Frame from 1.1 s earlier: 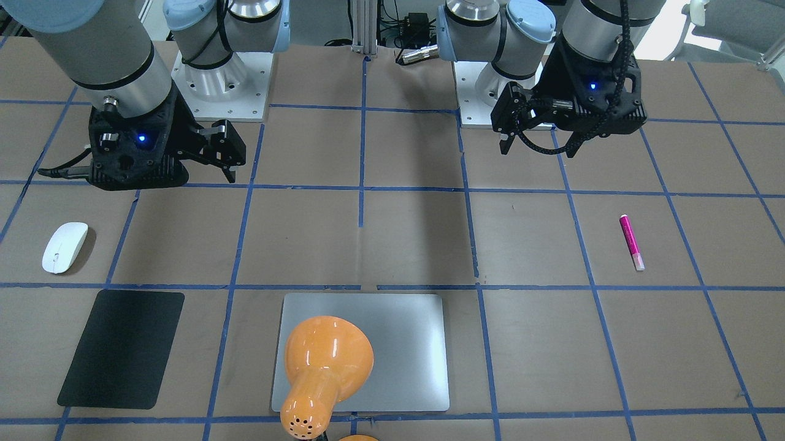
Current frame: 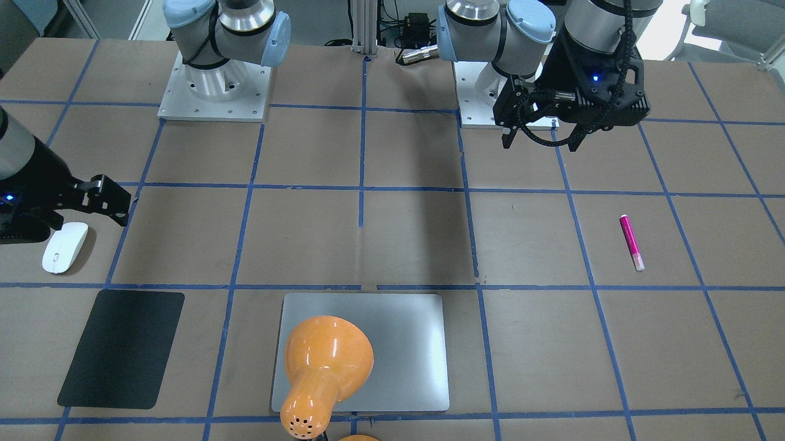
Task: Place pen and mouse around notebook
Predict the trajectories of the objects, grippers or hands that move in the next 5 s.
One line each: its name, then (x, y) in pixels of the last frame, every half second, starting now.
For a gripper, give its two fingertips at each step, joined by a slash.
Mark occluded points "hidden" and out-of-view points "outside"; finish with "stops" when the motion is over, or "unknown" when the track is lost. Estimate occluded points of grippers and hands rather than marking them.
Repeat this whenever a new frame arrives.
white computer mouse: (65, 247) (65, 247) (65, 247) (65, 247) (65, 247) (65, 259) (66, 276) (106, 314) (122, 329) stops
pink pen: (632, 243) (632, 243) (632, 243) (632, 243) (632, 243) (632, 243) (632, 243) (633, 243) (600, 247) (553, 253) (507, 260)
robot's left gripper: (567, 148)/(507, 145) (589, 150)/(532, 150) (620, 191)/(576, 197) (655, 215)/(615, 215) (651, 227)/(614, 225) (646, 234)/(611, 233) (632, 237)/(620, 236) (632, 236)/(625, 236) (629, 237)/(623, 238) (575, 245)/(570, 248) (500, 253)/(496, 259)
robot's right gripper: (125, 220)/(65, 224) (82, 219)/(31, 221) (91, 236)/(44, 236) (94, 246)/(49, 247) (96, 246)/(50, 249) (91, 247)/(57, 249) (85, 264)/(52, 266) (138, 315)/(104, 318) (148, 334)/(116, 336) (146, 331)/(97, 332) (147, 303)/(91, 306)

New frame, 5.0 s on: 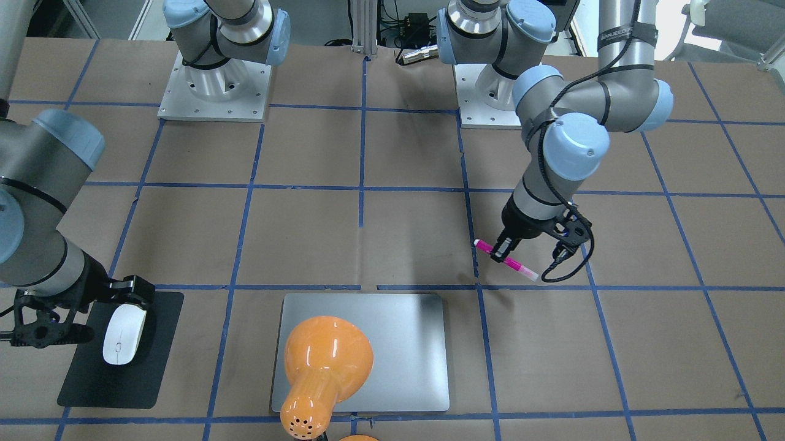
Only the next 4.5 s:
pink pen: (507, 260) (437, 244) (374, 231) (368, 233) stops
robot's left gripper: (500, 253)/(496, 259) (412, 240)/(410, 247) (366, 227)/(365, 234) (357, 233)/(356, 240) (358, 222)/(353, 245) (374, 207)/(349, 235) (435, 183)/(393, 197) (530, 155)/(476, 155) (549, 150)/(493, 149) (549, 144)/(495, 147)
robot's right gripper: (147, 303)/(91, 306) (196, 257)/(139, 259) (216, 192)/(154, 194) (221, 163)/(157, 165) (229, 163)/(168, 163) (226, 166)/(164, 165) (240, 169)/(178, 167) (240, 171)/(179, 169) (238, 168)/(176, 167) (232, 167)/(169, 164)

